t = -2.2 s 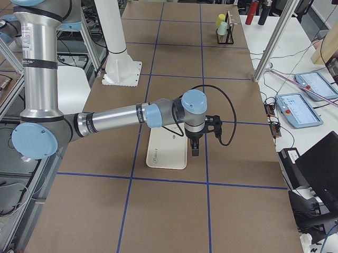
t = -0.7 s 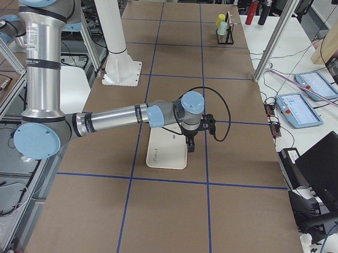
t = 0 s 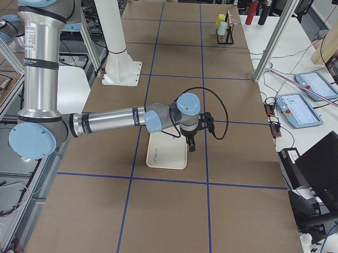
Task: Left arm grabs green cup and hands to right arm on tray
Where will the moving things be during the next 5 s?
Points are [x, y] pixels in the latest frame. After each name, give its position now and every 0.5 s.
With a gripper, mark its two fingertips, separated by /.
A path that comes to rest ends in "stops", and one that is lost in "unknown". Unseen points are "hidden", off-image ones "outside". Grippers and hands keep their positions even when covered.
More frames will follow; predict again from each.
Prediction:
robot's left gripper: outside outside [192, 3]/[192, 7] [197, 12]/[197, 17] [205, 19]/[204, 25] [208, 21]/[207, 28] [212, 21]/[212, 28] [216, 22]/[218, 27] [218, 22]/[219, 28] [220, 23]/[222, 29] [220, 23]/[222, 29]

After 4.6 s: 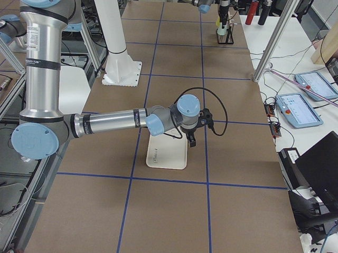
pale green cup: [222, 28] [222, 28] [222, 28] [222, 28] [222, 27] [221, 23] [221, 19] [219, 16] [213, 18] [207, 23] [202, 30]
robot's left gripper: [220, 23]/[222, 29] [220, 23]/[222, 29] [221, 23]/[223, 29] [220, 24]/[222, 29] [221, 23]/[223, 28] [223, 22]/[225, 26] [224, 15]/[226, 18] [217, 9]/[219, 12] [211, 10]/[214, 12] [205, 21]/[208, 20] [199, 30]/[203, 27]
robot's right gripper: [186, 127]/[191, 143] [186, 127]/[191, 143] [186, 126]/[191, 142] [186, 126]/[191, 142] [186, 126]/[191, 142] [186, 126]/[191, 142] [186, 126]/[191, 142] [188, 125]/[193, 140] [195, 115]/[200, 130] [206, 91]/[209, 106] [209, 71]/[209, 85]

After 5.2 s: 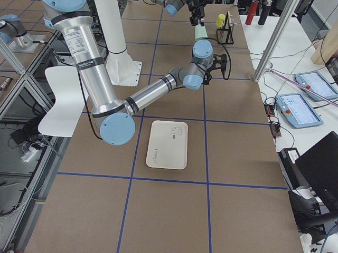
pale green cup: [201, 33] [197, 29] [193, 25] [190, 21] [186, 17] [184, 13] [183, 12] [181, 13] [180, 15] stops
robot's left gripper: [198, 30]/[202, 26] [194, 26]/[200, 20] [190, 23]/[194, 15] [186, 21]/[190, 13] [182, 16]/[187, 7] [181, 15]/[186, 6] [180, 14]/[186, 5] [178, 14]/[184, 6] [177, 15]/[183, 7] [177, 18]/[183, 9] [177, 18]/[183, 10]
robot's right gripper: [208, 66]/[207, 81] [203, 51]/[200, 66] [199, 43]/[196, 57] [193, 35]/[189, 50] [185, 27]/[180, 41] [178, 22]/[174, 35] [178, 20]/[174, 33] [180, 19]/[175, 32] [179, 18]/[174, 30] [176, 19]/[173, 26] [176, 19]/[173, 26]

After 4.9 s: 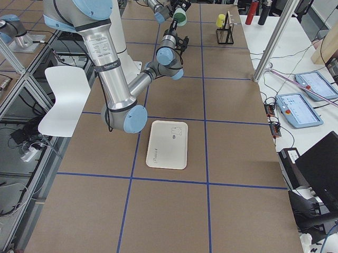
pale green cup: [180, 16] [178, 17] [177, 17] [176, 21] [176, 28] hidden hidden hidden [199, 108] [190, 117] [180, 127]
robot's left gripper: [177, 18]/[183, 10] [177, 19]/[183, 11] [176, 19]/[183, 10] [174, 18]/[184, 6] [177, 20]/[183, 8] [188, 19]/[190, 12] [196, 17]/[197, 16] [197, 12]/[197, 14] [197, 8]/[197, 12] [195, 7]/[195, 11] [194, 7]/[194, 11]
robot's right gripper: [176, 19]/[173, 26] [175, 20]/[173, 26] [174, 23]/[174, 24] [174, 24]/[174, 24] [174, 33]/[174, 33] [175, 53]/[175, 53] [188, 71]/[188, 71] [197, 90]/[197, 90] [196, 113]/[196, 114] [180, 130]/[179, 130] [171, 133]/[171, 134]

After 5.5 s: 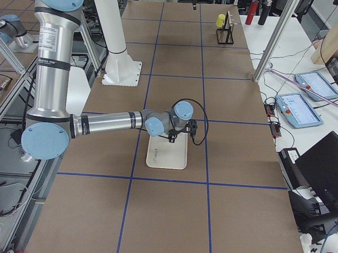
robot's left gripper: [194, 7]/[194, 10] [194, 6]/[194, 10] [193, 6]/[194, 10] [193, 6]/[194, 10] [191, 5]/[191, 9] [186, 2]/[185, 6] outside outside outside outside outside
robot's right gripper: [170, 136]/[170, 137] [170, 140]/[169, 140] [169, 141]/[169, 142] [172, 136]/[172, 146] [179, 130]/[180, 146] [182, 141]/[184, 159] [181, 148]/[184, 166] [179, 150]/[182, 168] [180, 152]/[181, 171] [181, 153]/[183, 172] [182, 152]/[184, 171]

